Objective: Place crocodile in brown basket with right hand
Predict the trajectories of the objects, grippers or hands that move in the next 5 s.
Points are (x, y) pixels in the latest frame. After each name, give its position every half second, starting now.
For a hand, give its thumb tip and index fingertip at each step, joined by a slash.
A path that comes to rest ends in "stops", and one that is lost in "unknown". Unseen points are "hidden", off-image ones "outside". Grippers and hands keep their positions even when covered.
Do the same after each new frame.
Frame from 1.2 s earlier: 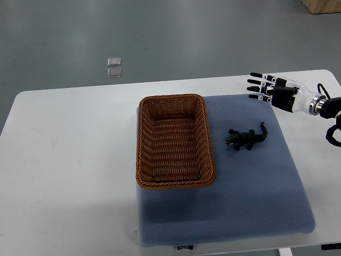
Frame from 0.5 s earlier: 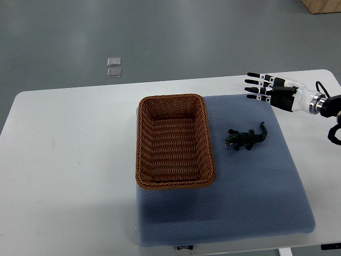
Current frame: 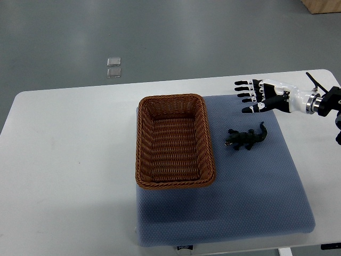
dark toy crocodile: (247, 138) (247, 138) (247, 138) (247, 138) (246, 138) (246, 135) (246, 130) (246, 124) (242, 119) (236, 115) (232, 118)
right robot hand: (242, 110)/(235, 83) (254, 131)/(229, 102) (259, 136)/(230, 110) (261, 143)/(230, 118) (257, 146)/(230, 125) (256, 141)/(233, 126) (255, 136)/(237, 121) (254, 131)/(241, 117) (251, 124)/(237, 112) (246, 116)/(233, 106) (240, 118)/(229, 108)

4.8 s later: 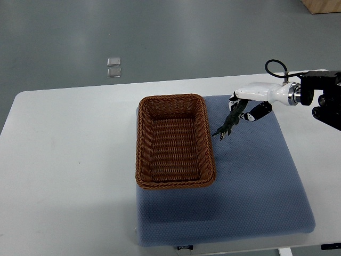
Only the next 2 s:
dark toy crocodile: (232, 118) (229, 113) (225, 100) (195, 115) (171, 130)
right robot hand: (241, 116)/(230, 107) (238, 113)/(226, 102) (233, 98)/(222, 88) (203, 114)/(192, 103) (192, 123)/(170, 97)

